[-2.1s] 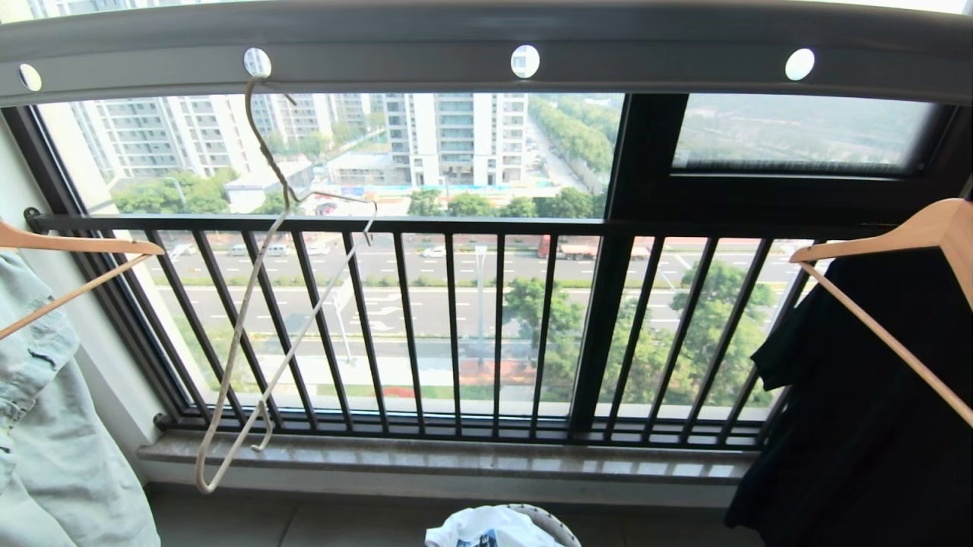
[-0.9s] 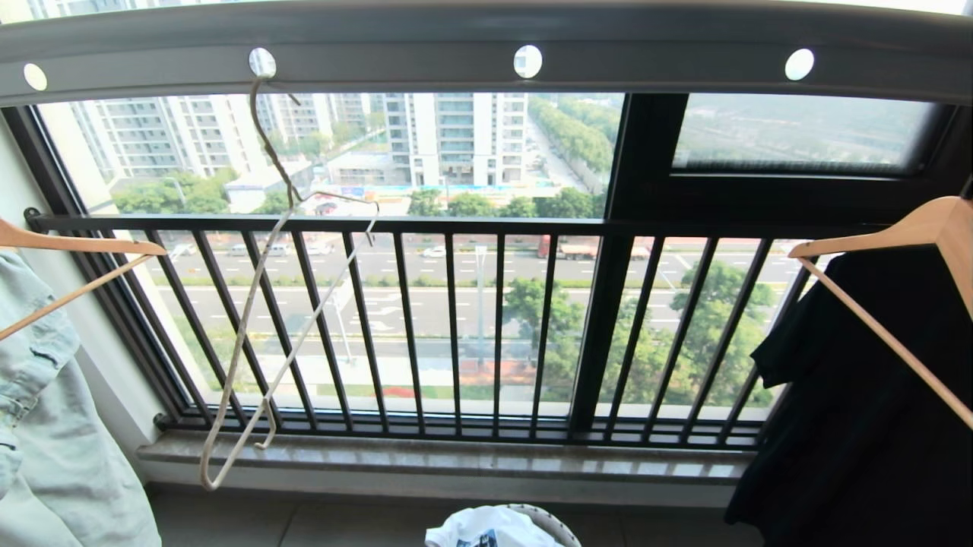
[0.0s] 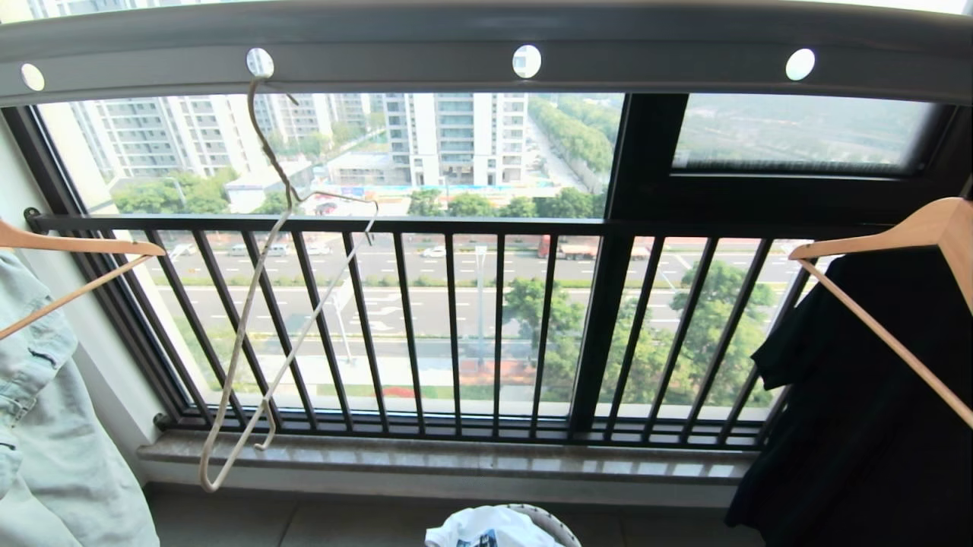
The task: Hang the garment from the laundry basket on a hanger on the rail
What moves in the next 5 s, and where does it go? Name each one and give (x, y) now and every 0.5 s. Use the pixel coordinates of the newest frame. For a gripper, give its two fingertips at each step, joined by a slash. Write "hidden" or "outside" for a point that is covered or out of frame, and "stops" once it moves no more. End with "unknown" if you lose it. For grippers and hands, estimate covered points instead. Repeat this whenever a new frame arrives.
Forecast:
robot's left gripper: outside outside outside outside outside (96, 357)/(99, 358) (26, 351)/(33, 354) (88, 302)/(144, 319) (155, 266)/(250, 289) (197, 246)/(307, 268) (222, 264)/(332, 277)

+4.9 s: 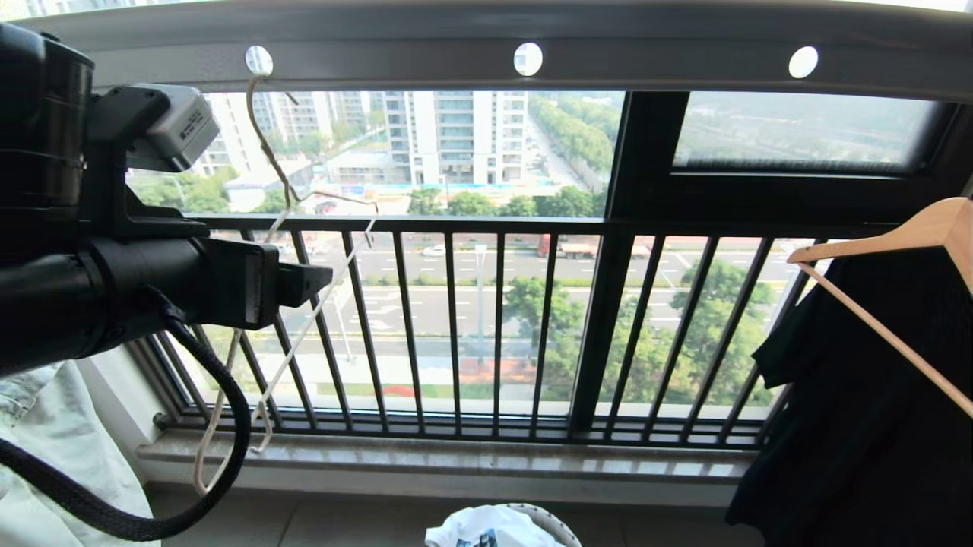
beige wire hanger: (274, 298) (274, 297) (274, 296) (276, 295) (282, 285) (275, 273) (267, 259) (249, 269) (224, 294) (199, 318) (266, 365)
robot's left gripper: (220, 254)/(330, 269) (229, 273)/(339, 273) (237, 273)/(345, 270) (239, 277)/(347, 276) (266, 278)/(319, 278) (287, 279)/(295, 279) (276, 270)/(284, 270) (250, 269)/(259, 269) (175, 258)/(185, 258) (164, 375)/(171, 377) (249, 453)/(255, 457)

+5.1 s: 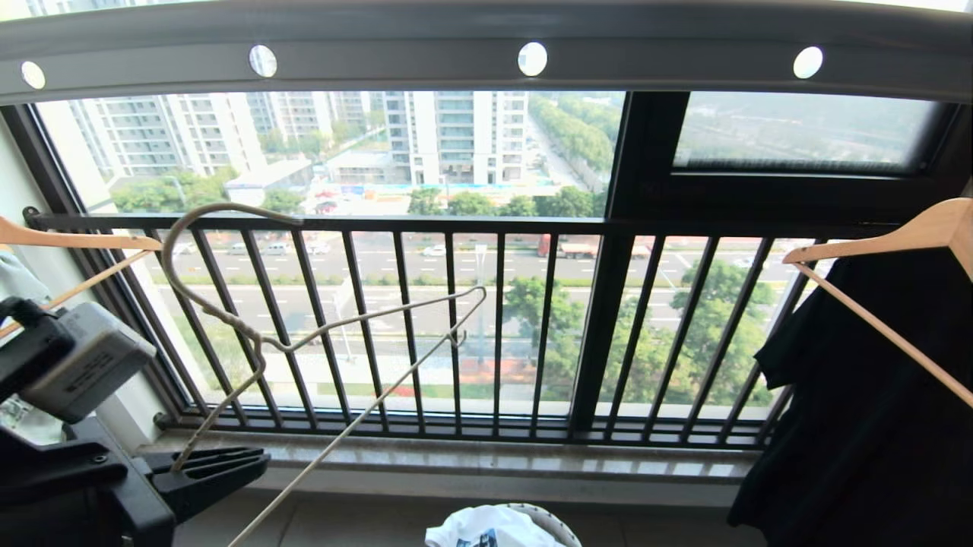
beige wire hanger: (281, 372) (375, 415) (388, 435) (402, 425) (398, 415) (395, 406) stops
robot's left gripper: (262, 452)/(267, 457) (317, 469)/(322, 475) (334, 488)/(338, 493) (359, 463)/(363, 468) (359, 461)/(362, 466) (360, 451)/(364, 456) stops

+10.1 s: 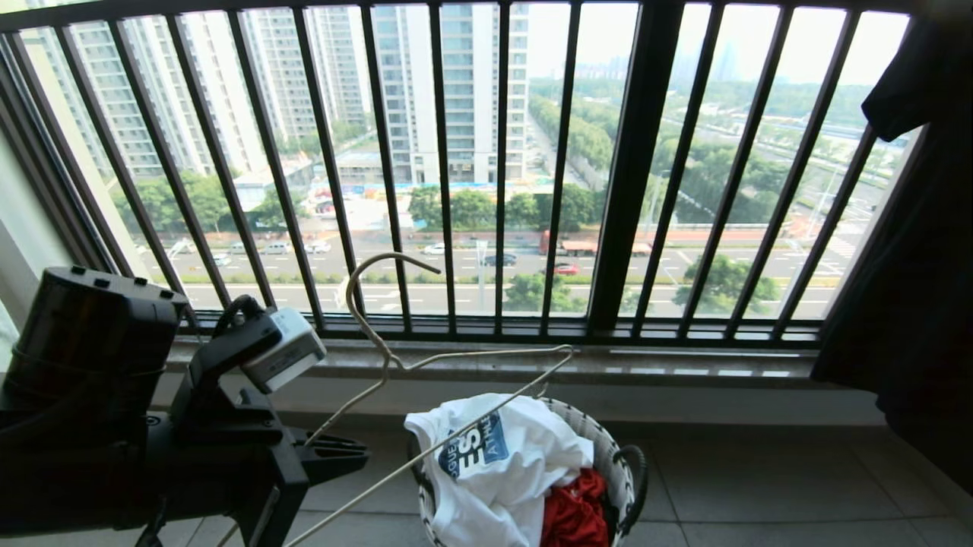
beige wire hanger: (392, 392) (389, 391) (385, 391) (382, 390) (378, 387) (373, 382) (366, 377) (355, 368) (349, 355) (352, 341) (355, 335)
robot's left gripper: (363, 447)/(366, 452) (359, 444)/(363, 449) (358, 448)/(362, 453) (354, 450)/(357, 456) (351, 449)/(354, 455) (348, 447)/(352, 453) (344, 443)/(348, 448) (335, 439)/(339, 444) (328, 434)/(332, 440) (348, 414)/(352, 419) (351, 414)/(355, 419)

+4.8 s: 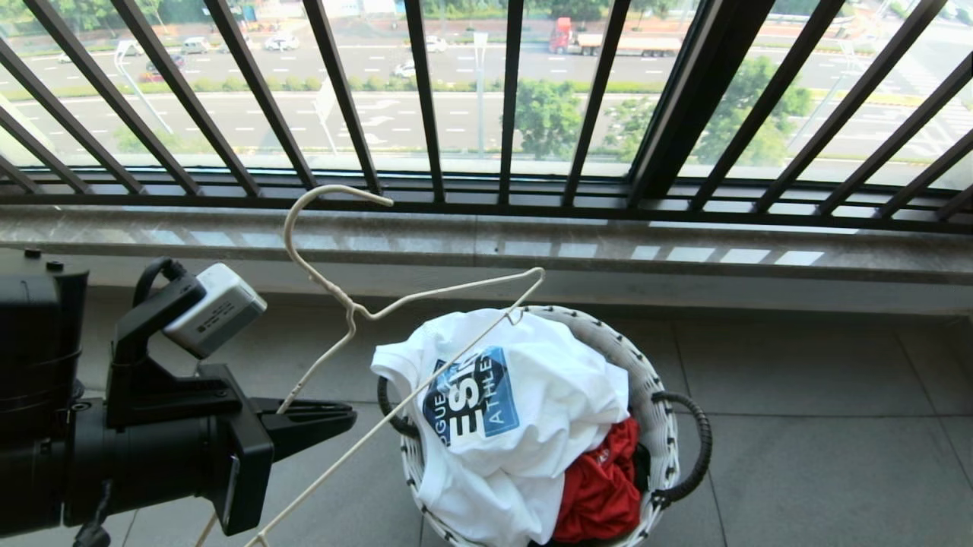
beige wire hanger: (356, 339) (354, 330) (351, 320) (340, 308) (323, 293) (299, 267) (268, 235) (252, 218) stops
robot's left gripper: (349, 412)/(353, 417) (352, 411)/(356, 415) (351, 392)/(356, 396) (344, 382)/(348, 386) (330, 369)/(335, 373) (318, 346)/(323, 349) (294, 309)/(299, 312) (280, 298)/(285, 301) stops
robot's right gripper: outside outside outside outside outside (798, 378)/(799, 378) (667, 366)/(669, 365) (585, 375)/(586, 374) (552, 388)/(560, 385) (513, 392)/(564, 367) (484, 387)/(544, 345)

